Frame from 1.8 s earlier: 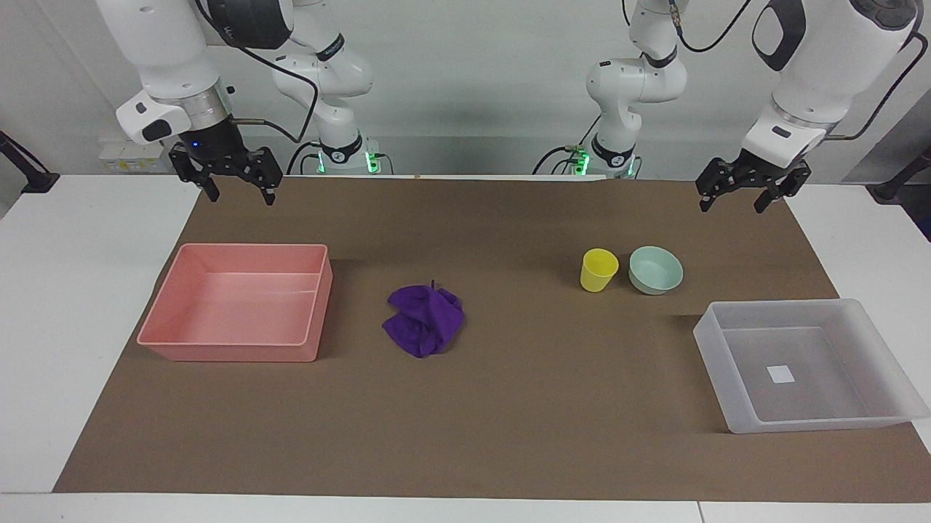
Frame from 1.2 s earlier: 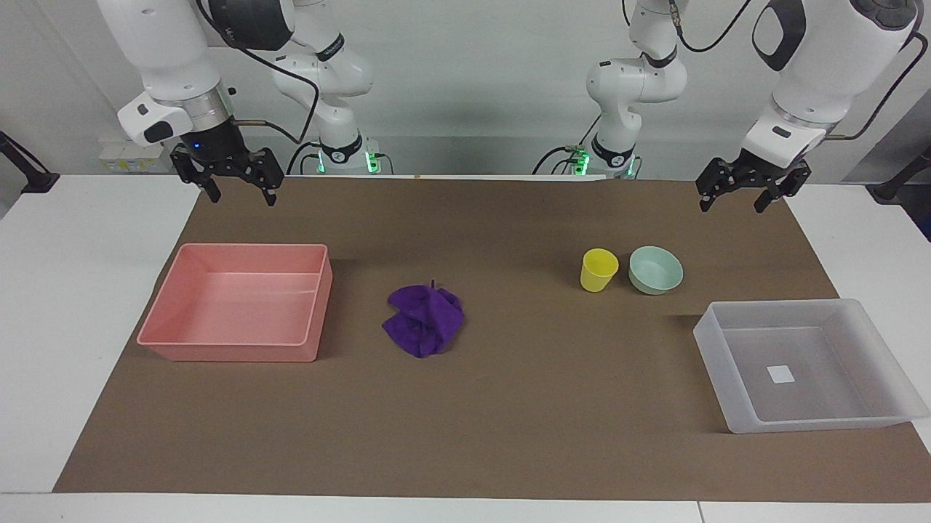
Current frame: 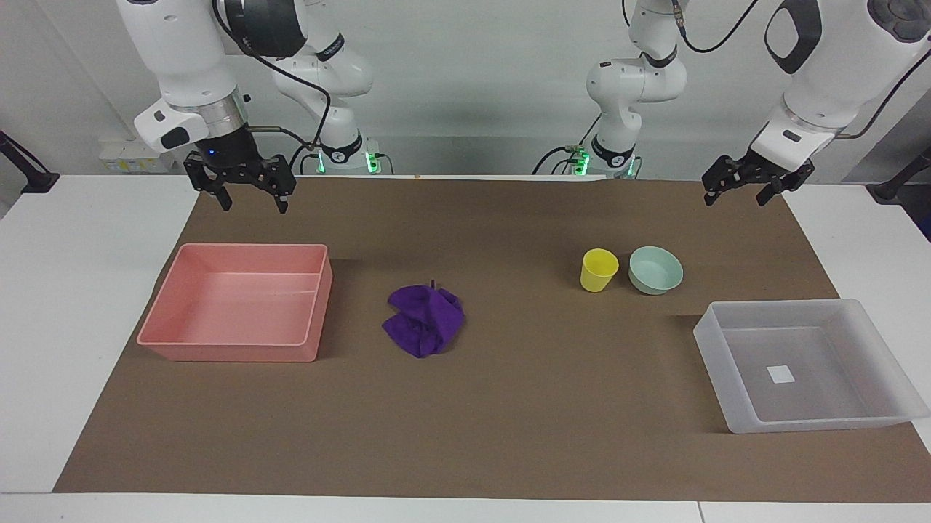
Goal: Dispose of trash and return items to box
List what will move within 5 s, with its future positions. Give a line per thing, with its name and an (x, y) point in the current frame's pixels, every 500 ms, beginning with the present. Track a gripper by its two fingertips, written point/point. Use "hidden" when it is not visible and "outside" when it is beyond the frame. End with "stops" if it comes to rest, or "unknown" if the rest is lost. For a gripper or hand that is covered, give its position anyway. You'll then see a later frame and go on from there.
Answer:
purple cloth: (423, 320) (423, 320) (423, 320) (423, 324) (423, 326) (423, 323) (417, 309) (331, 283) (255, 284) (253, 309) (256, 315)
pale green bowl: (656, 270) (656, 270) (656, 270) (656, 270) (657, 263) (706, 252) (799, 285) (814, 352) (793, 378) (786, 371) (783, 370)
robot's left gripper: (710, 202)/(759, 201) (701, 209)/(740, 208) (677, 249)/(709, 245) (659, 268)/(685, 264) (667, 266)/(668, 266) (722, 241)/(723, 241) (819, 281)/(820, 281) (830, 344)/(831, 344) (801, 357)/(811, 352) (804, 350)/(836, 338) (721, 266)/(760, 262)
robot's right gripper: (230, 206)/(281, 209) (258, 220)/(310, 220) (362, 293)/(409, 287) (416, 337)/(457, 328) (421, 336)/(448, 330) (435, 333)/(436, 332) (418, 292)/(419, 292) (316, 263)/(317, 263) (237, 266)/(239, 267) (238, 299)/(239, 299) (237, 311)/(254, 312)

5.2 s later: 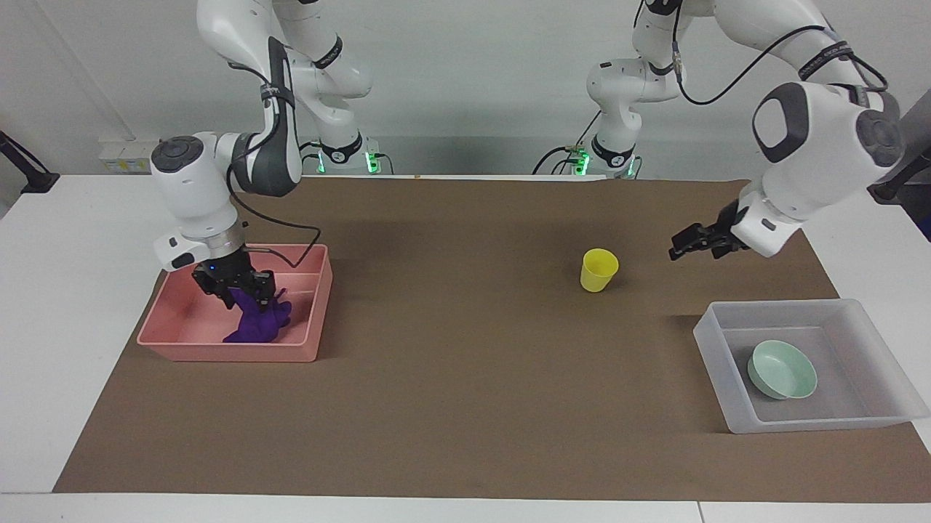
yellow cup: (598, 270) (598, 270) (610, 267) (631, 262) (759, 268) (790, 330) (784, 350) stops
robot's left gripper: (673, 257)/(713, 255) (604, 258)/(641, 258) (606, 271)/(618, 271) (642, 264)/(644, 264) (773, 260)/(775, 260) (804, 329)/(806, 328) (794, 345)/(796, 344) (787, 352)/(810, 342) (791, 299)/(830, 286) (741, 234)/(787, 227) (702, 232)/(748, 227)
robot's right gripper: (234, 306)/(263, 310) (240, 269)/(286, 278) (219, 207)/(267, 217) (209, 195)/(260, 202) (210, 179)/(260, 185) (210, 181)/(260, 185) (212, 184)/(263, 189) stops

